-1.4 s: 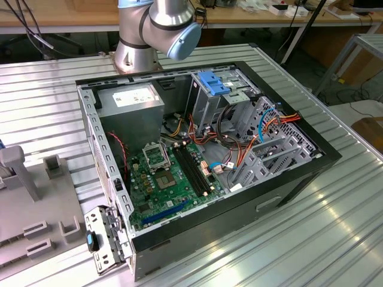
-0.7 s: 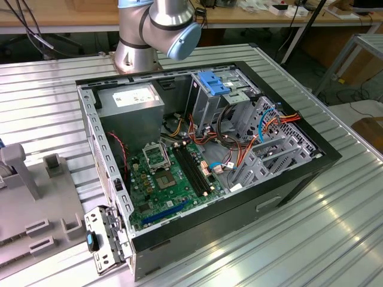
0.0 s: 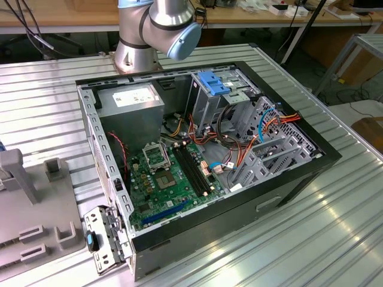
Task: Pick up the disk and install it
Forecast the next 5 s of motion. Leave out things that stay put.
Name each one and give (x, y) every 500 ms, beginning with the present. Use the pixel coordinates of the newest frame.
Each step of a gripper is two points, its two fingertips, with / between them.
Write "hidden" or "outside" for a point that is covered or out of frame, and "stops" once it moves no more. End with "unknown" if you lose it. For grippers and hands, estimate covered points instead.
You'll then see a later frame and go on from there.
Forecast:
hard disk in blue caddy: (2, 167) (2, 167) (2, 167) (2, 167) (2, 167) (2, 167) (2, 167) (2, 166) (2, 163) (2, 159) (2, 154)

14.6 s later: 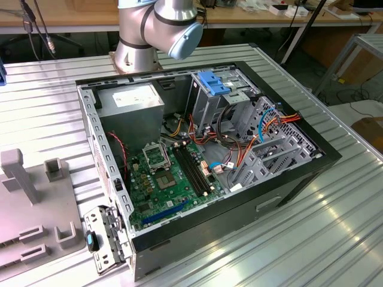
hard disk in blue caddy: (2, 72) (5, 64) (7, 55) (10, 47) (13, 43) (17, 41) (20, 40) (24, 39) (27, 38) (30, 38) (33, 37)

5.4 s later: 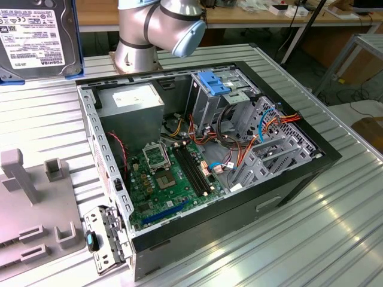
hard disk in blue caddy: (35, 36) (43, 36) (63, 35) (92, 35) (107, 34) (123, 34) (137, 33) (147, 33) (169, 33) (184, 33) (189, 33)
gripper: outside outside outside outside outside outside outside outside outside/(161, 1) outside/(179, 3) outside/(182, 4)

